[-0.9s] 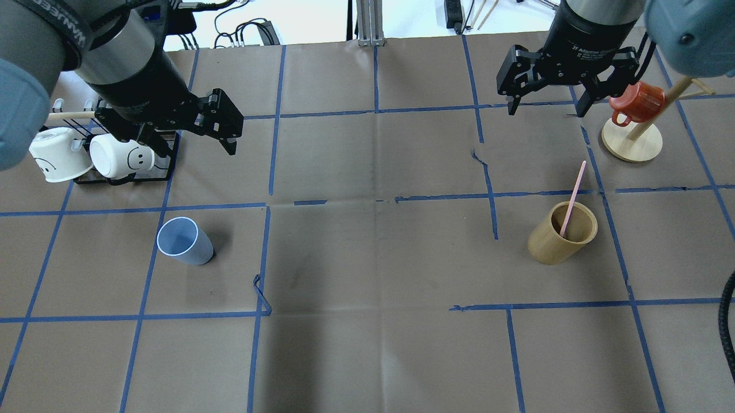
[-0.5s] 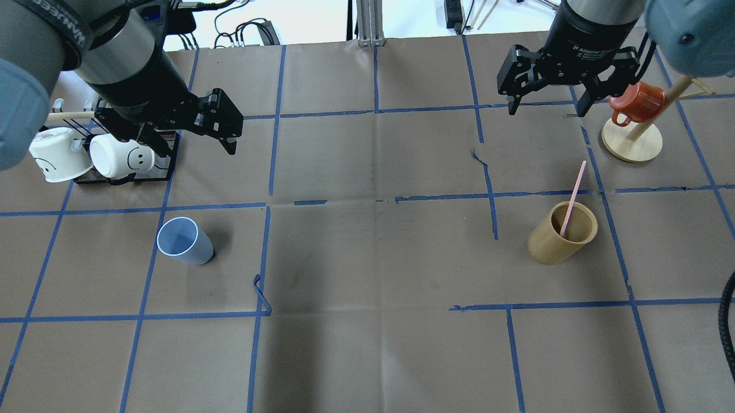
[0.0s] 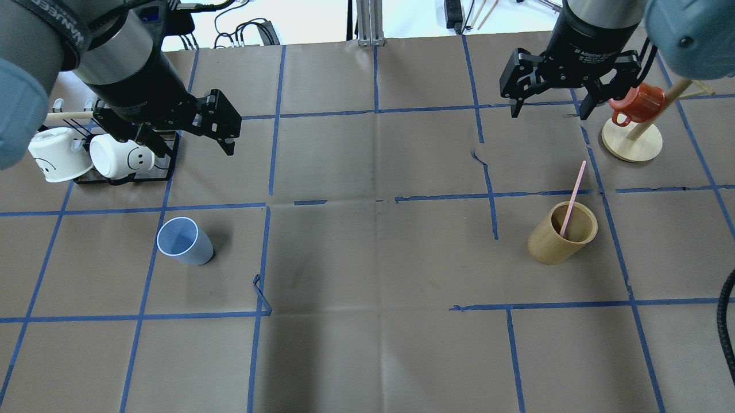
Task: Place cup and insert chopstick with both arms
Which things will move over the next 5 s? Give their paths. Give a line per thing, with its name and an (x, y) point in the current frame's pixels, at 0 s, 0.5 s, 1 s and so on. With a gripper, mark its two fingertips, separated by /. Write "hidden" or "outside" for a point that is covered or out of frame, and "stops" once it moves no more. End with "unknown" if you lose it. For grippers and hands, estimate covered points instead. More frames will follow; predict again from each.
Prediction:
light blue cup: (185, 241) (185, 241) (185, 241) (185, 241) (186, 238) (214, 229) (289, 208) (351, 191) (364, 189) (378, 188) (381, 187)
pink chopstick: (571, 205) (571, 205) (571, 205) (571, 205) (571, 205) (573, 204) (579, 201) (582, 192) (573, 163) (564, 134) (535, 120)
robot's left gripper: (167, 152)/(229, 150) (153, 174)/(209, 178) (163, 209)/(209, 214) (187, 233)/(224, 236) (199, 239)/(216, 240) (212, 225)/(214, 225) (286, 198)/(289, 198) (373, 178)/(375, 178) (385, 180)/(394, 178) (363, 171)/(400, 162) (314, 146)/(365, 136)
robot's right gripper: (516, 114)/(579, 116) (555, 110)/(617, 111) (570, 120)/(629, 122) (555, 160)/(609, 162) (551, 173)/(603, 174) (557, 171)/(594, 172) (576, 170)/(580, 170) (596, 139)/(600, 139) (615, 88)/(619, 88) (577, 65)/(581, 65) (555, 61)/(559, 61)

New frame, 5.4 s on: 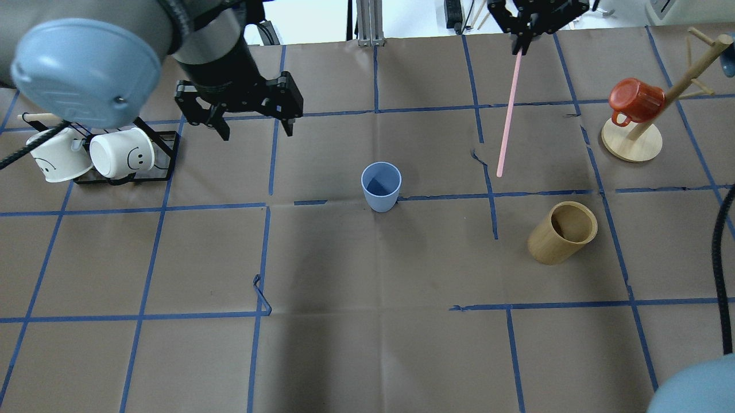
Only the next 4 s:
pink chopstick: (509, 114) (413, 101) (383, 111) (380, 129) (380, 148) (382, 157) stops
robot's left gripper: (234, 135)/(292, 131) (191, 129)/(252, 127) stops
robot's right gripper: (515, 51)/(519, 51) (420, 45)/(423, 45) (384, 59)/(387, 59) (382, 84)/(385, 84) (382, 103)/(385, 103) (371, 106)/(398, 107) (387, 84)/(436, 87) (492, 66)/(550, 68) (519, 112)/(581, 117)

